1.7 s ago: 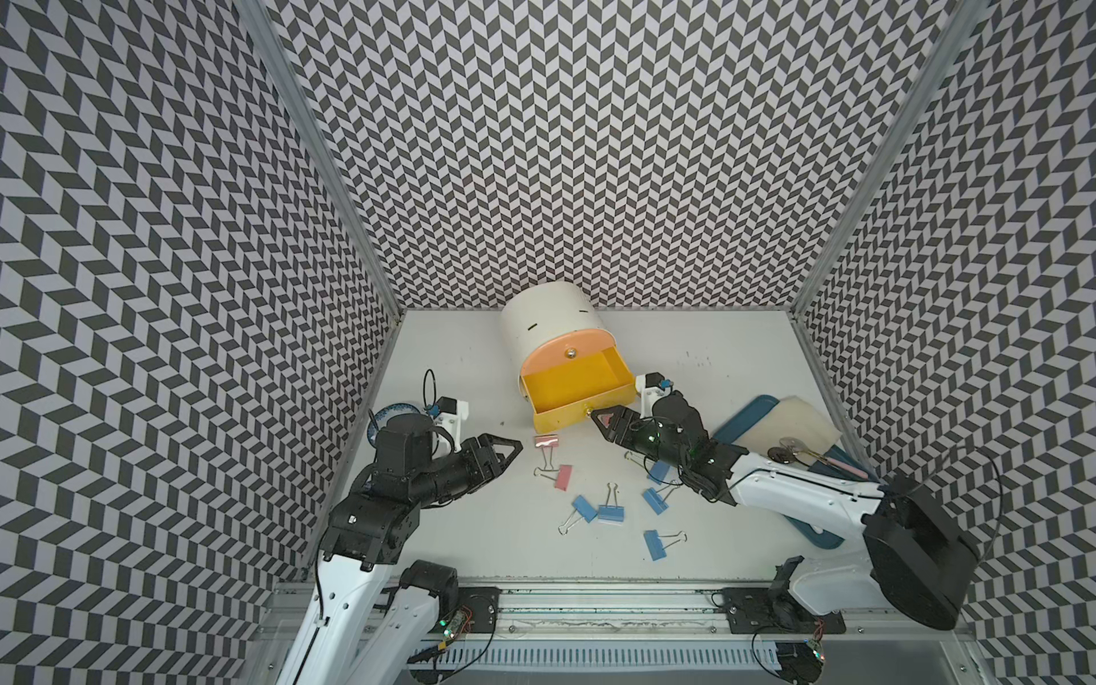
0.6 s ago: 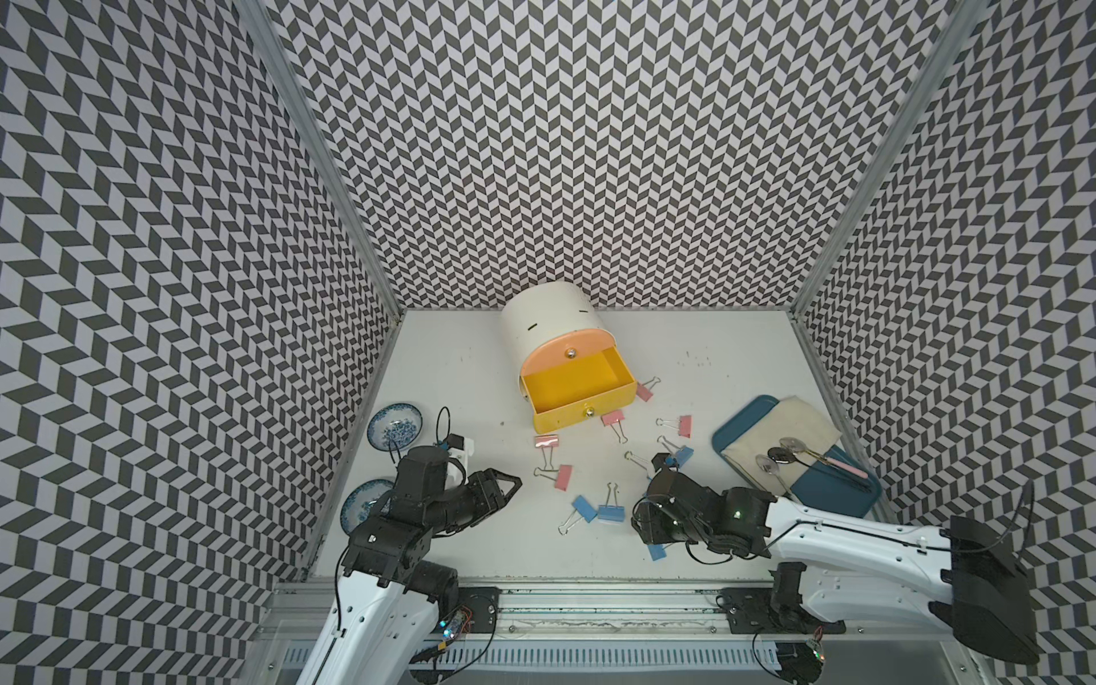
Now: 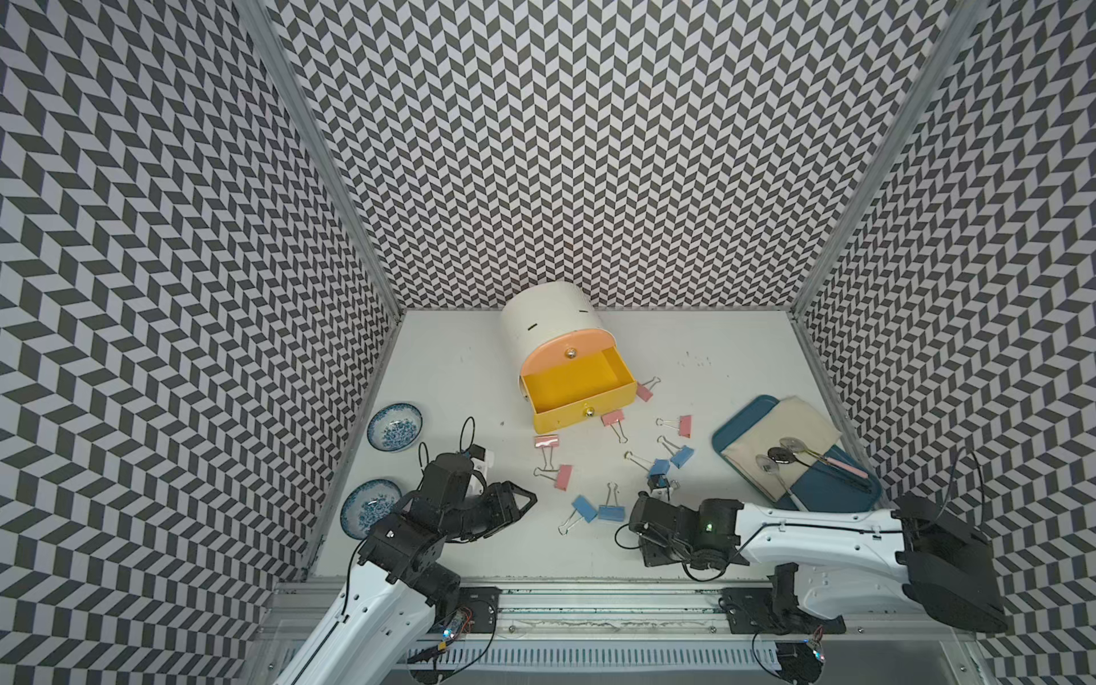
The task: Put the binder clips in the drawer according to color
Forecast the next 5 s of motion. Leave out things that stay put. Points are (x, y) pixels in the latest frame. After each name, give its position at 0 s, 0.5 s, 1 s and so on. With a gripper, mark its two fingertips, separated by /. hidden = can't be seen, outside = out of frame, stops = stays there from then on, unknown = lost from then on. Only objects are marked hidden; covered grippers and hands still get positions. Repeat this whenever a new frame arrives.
robot's left gripper: (519, 509)/(536, 500) (530, 508)/(547, 499) (532, 506)/(549, 497) (531, 504)/(549, 494) (537, 474)/(555, 465) (553, 435)/(572, 426) (555, 394)/(571, 384) (559, 392)/(574, 382) (550, 395)/(567, 385) (528, 413)/(548, 407) (527, 467)/(550, 465)
robot's right gripper: (641, 546)/(666, 542) (643, 546)/(666, 542) (646, 545)/(662, 542) (649, 545)/(662, 543) (634, 505)/(647, 504) (629, 405)/(642, 405) (607, 361)/(619, 361) (589, 370)/(606, 369) (583, 361)/(606, 359) (602, 365)/(625, 363) (615, 437)/(636, 433)

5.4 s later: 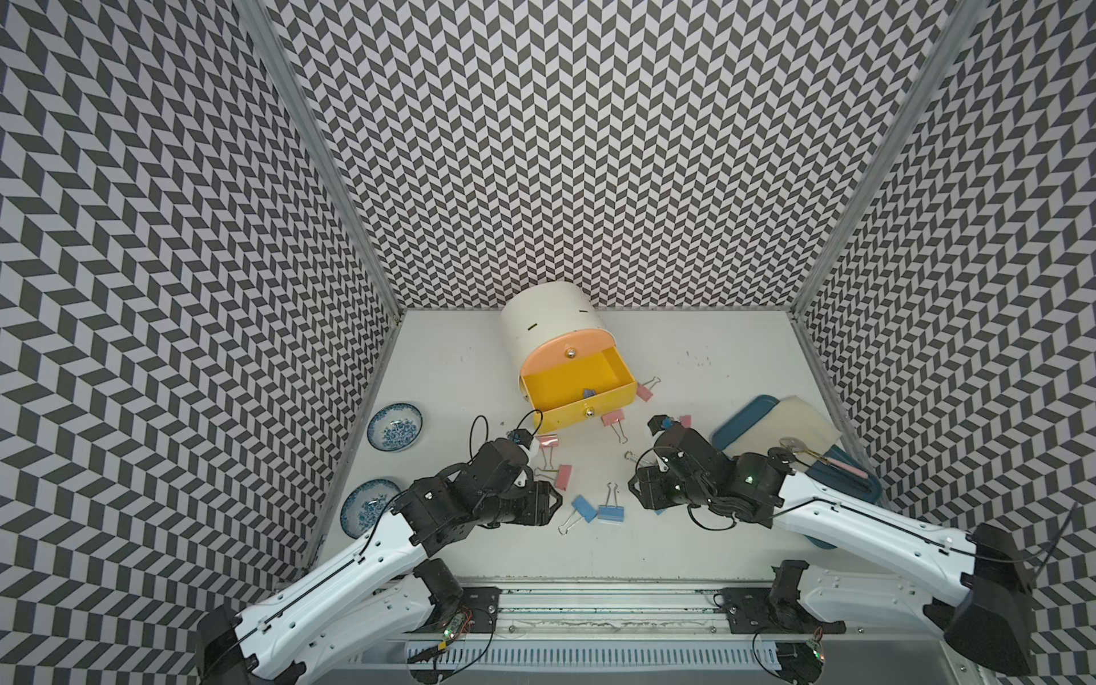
blue binder clip: (579, 512) (579, 512) (579, 512) (579, 512) (579, 512) (579, 512) (579, 512) (580, 511) (585, 501) (578, 462) (555, 403)
robot's left gripper: (536, 500)/(561, 502) (554, 502)/(580, 507) (568, 501)/(595, 511) (573, 506)/(599, 522) (576, 500)/(600, 520) (572, 496)/(596, 518) (573, 499)/(596, 521) (577, 500)/(595, 517) (583, 481)/(603, 496) (590, 436)/(613, 449) (551, 372)/(574, 381)
robot's right gripper: (629, 486)/(650, 482) (643, 497)/(663, 495) (647, 507)/(667, 505) (654, 509)/(674, 508) (658, 510)/(679, 509) (661, 510)/(682, 510) (662, 505)/(683, 505) (663, 504)/(684, 504) (659, 499)/(681, 499) (636, 453)/(656, 454) (639, 421)/(657, 423)

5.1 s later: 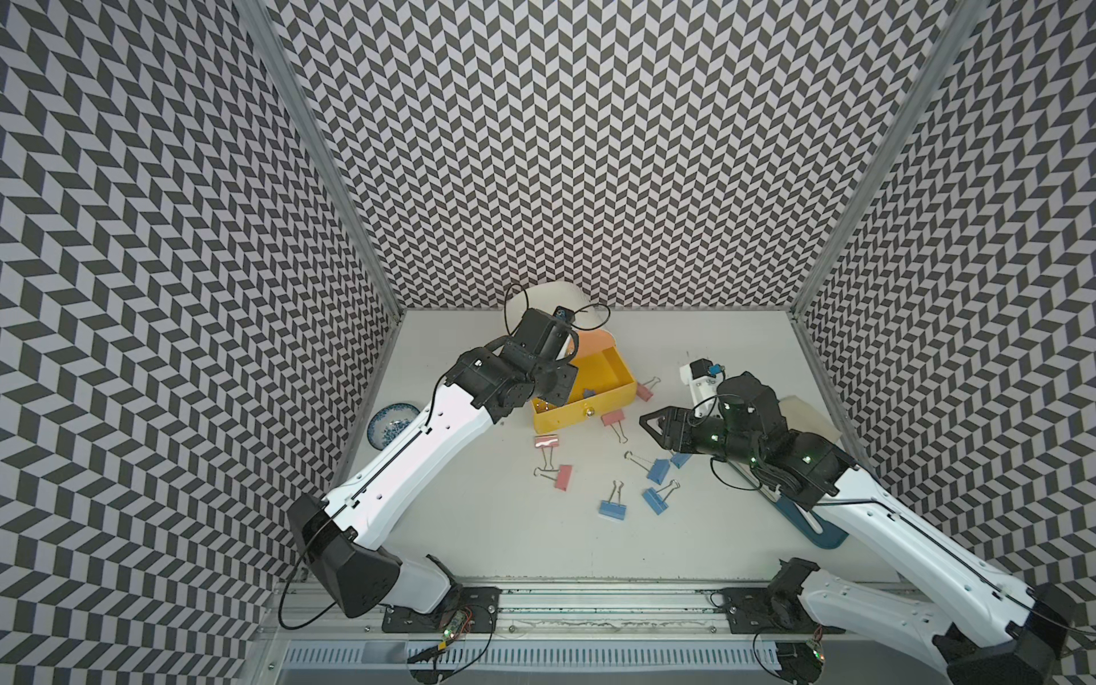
robot's left gripper: (546, 368)/(569, 378) (543, 359)/(566, 370) (544, 360)/(570, 373) (541, 359)/(570, 372) (545, 368)/(575, 376) (566, 432)/(596, 439) (575, 488)/(606, 494) (588, 503)/(619, 512) (593, 509)/(624, 520) (602, 505)/(633, 518) (602, 503)/(633, 515)
robot's right gripper: (640, 421)/(658, 423) (645, 417)/(662, 419) (648, 416)/(666, 419) (650, 418)/(668, 420) (653, 432)/(672, 434) (655, 465)/(674, 466) (660, 483)/(679, 484) (668, 489)/(687, 491) (672, 493)/(692, 494) stops

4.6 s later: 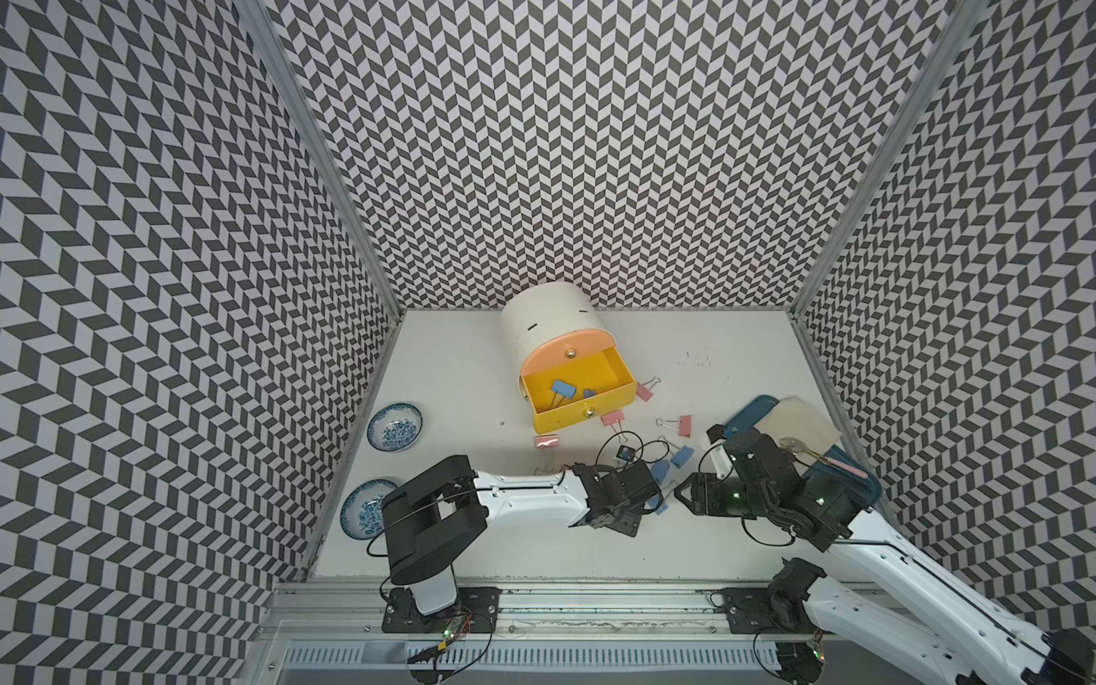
robot's left gripper: (602, 503)/(633, 515) (603, 504)/(631, 516) (603, 507)/(626, 516) (618, 477)/(642, 486) (611, 426)/(637, 434) (589, 377)/(614, 384) (592, 368)/(614, 377) (592, 360)/(621, 371) (589, 353)/(621, 363) (596, 392)/(628, 403) (616, 460)/(648, 477)
robot's right gripper: (674, 494)/(694, 495) (676, 493)/(696, 495) (676, 493)/(696, 495) (673, 474)/(694, 476) (661, 431)/(682, 433) (663, 420)/(683, 422) (671, 416)/(691, 419) (673, 419)/(692, 422) (671, 429)/(691, 432) (670, 452)/(690, 455) (679, 484)/(698, 489)

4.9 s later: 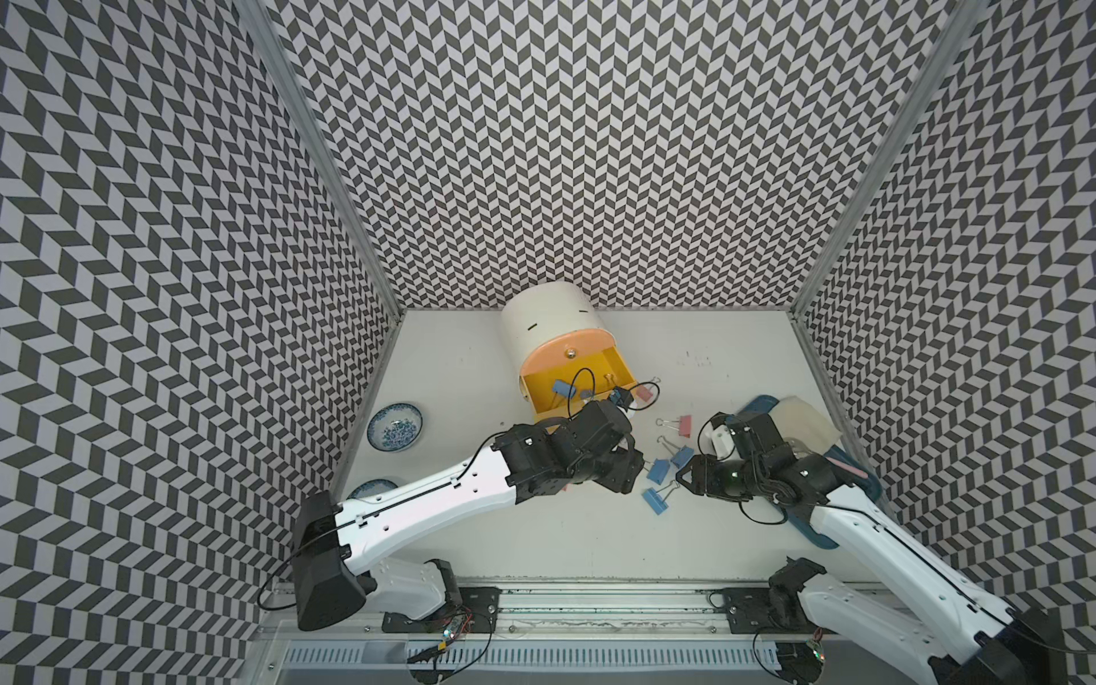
blue binder clip: (658, 498) hidden hidden hidden hidden hidden hidden hidden hidden hidden (565, 399)
robot's left gripper: (609, 448)/(641, 464) (633, 486)/(662, 508) (644, 492)/(668, 517) (651, 486)/(674, 512) (648, 490)/(670, 515) (648, 494)/(665, 513) (651, 486)/(668, 504) (648, 467)/(667, 485) (628, 434)/(650, 450) (572, 391)/(594, 400) (541, 390)/(564, 396)
robot's right gripper: (676, 478)/(696, 482) (694, 499)/(714, 505) (702, 504)/(723, 510) (705, 508)/(725, 514) (705, 508)/(726, 515) (705, 509)/(726, 515) (702, 507)/(722, 512) (699, 490)/(720, 495) (679, 451)/(698, 455) (643, 413)/(657, 417) (633, 401)/(647, 405)

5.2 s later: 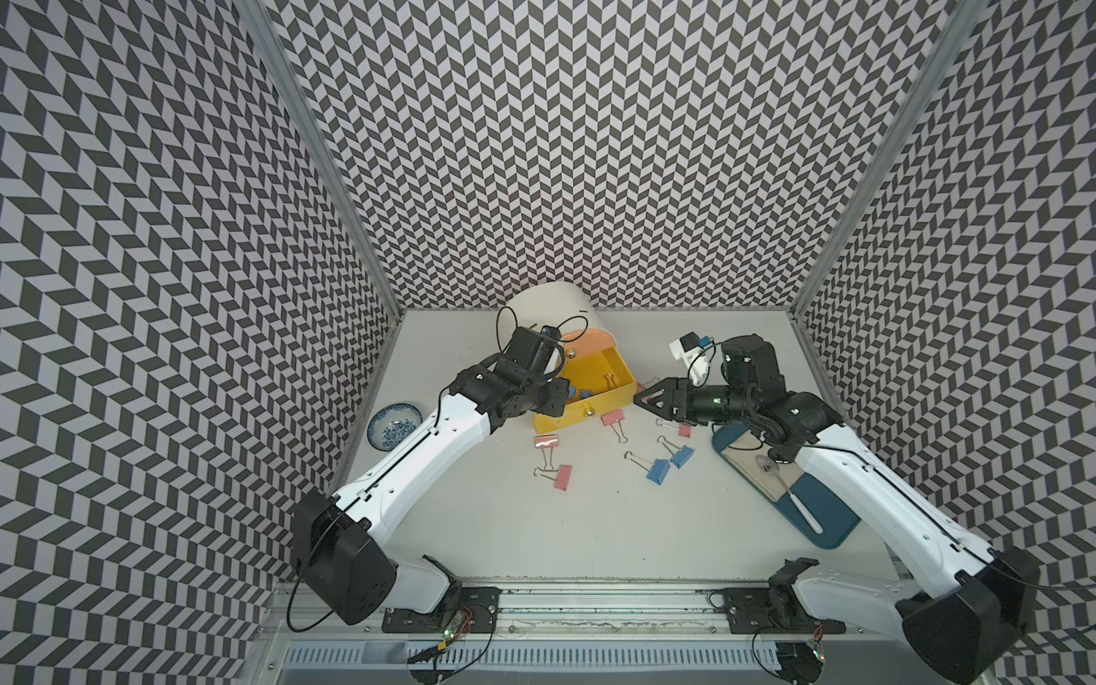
robot's left gripper: (542, 387)/(565, 393) (541, 381)/(570, 388) (539, 370)/(570, 377) (564, 393)/(595, 399) (572, 431)/(601, 436) (579, 451)/(609, 455) (576, 451)/(605, 455) (574, 453)/(604, 456) (573, 452)/(604, 457) (569, 447)/(600, 455) (566, 447)/(596, 456)
robot's right gripper: (633, 400)/(647, 404) (634, 402)/(648, 406) (638, 406)/(653, 411) (641, 417)/(659, 420) (646, 436)/(666, 439) (645, 447)/(665, 449) (641, 458)/(661, 459) (635, 478)/(655, 477) stops

